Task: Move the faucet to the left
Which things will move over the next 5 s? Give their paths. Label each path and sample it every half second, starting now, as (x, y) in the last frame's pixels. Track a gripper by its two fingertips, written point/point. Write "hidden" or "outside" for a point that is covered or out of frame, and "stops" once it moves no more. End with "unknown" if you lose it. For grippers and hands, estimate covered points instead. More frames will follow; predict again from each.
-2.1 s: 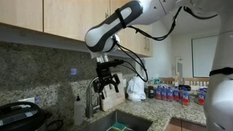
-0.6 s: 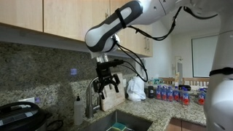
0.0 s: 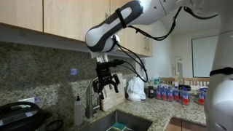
gripper: (117, 93)/(104, 99) (122, 105)/(107, 109) (124, 106)/(109, 110) (126, 104)/(112, 107) (142, 98)/(132, 99) (150, 88)/(144, 89) (145, 89)/(143, 91) (142, 89)/(143, 91) (141, 89)/(142, 91) (134, 88)/(134, 91) (125, 87)/(127, 91)

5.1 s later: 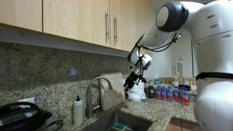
gripper: (124, 87)/(126, 91) (120, 86)/(122, 90) (116, 84)/(118, 88) (114, 83)/(116, 87) (112, 84)/(114, 89) (111, 85)/(115, 90) (111, 86)/(115, 91) (109, 87)/(113, 92) (108, 90)/(112, 96) (110, 92)/(114, 98) (109, 88)/(113, 94)

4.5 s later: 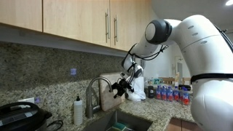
curved metal faucet: (97, 95) (97, 95) (96, 95) (96, 95) (95, 96) (94, 96) (94, 96) (92, 96) (89, 97) (87, 97) (86, 97)
gripper: (110, 92)/(114, 98) (109, 88)/(113, 94) (108, 87)/(111, 93) (106, 88)/(110, 95) (103, 89)/(106, 96) (102, 90)/(104, 97) (101, 90)/(102, 97) (100, 91)/(101, 97) (84, 94)/(83, 102) (81, 94)/(80, 103) (78, 94)/(77, 103)

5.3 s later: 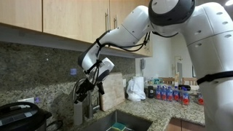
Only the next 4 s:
gripper: (77, 94)/(75, 103) (74, 94)/(74, 103) (74, 94)/(74, 103) (75, 96)/(74, 105) (88, 99)/(86, 108) (114, 108)/(113, 116) (130, 105)/(130, 110) (138, 95)/(138, 94) (143, 78)/(143, 73)

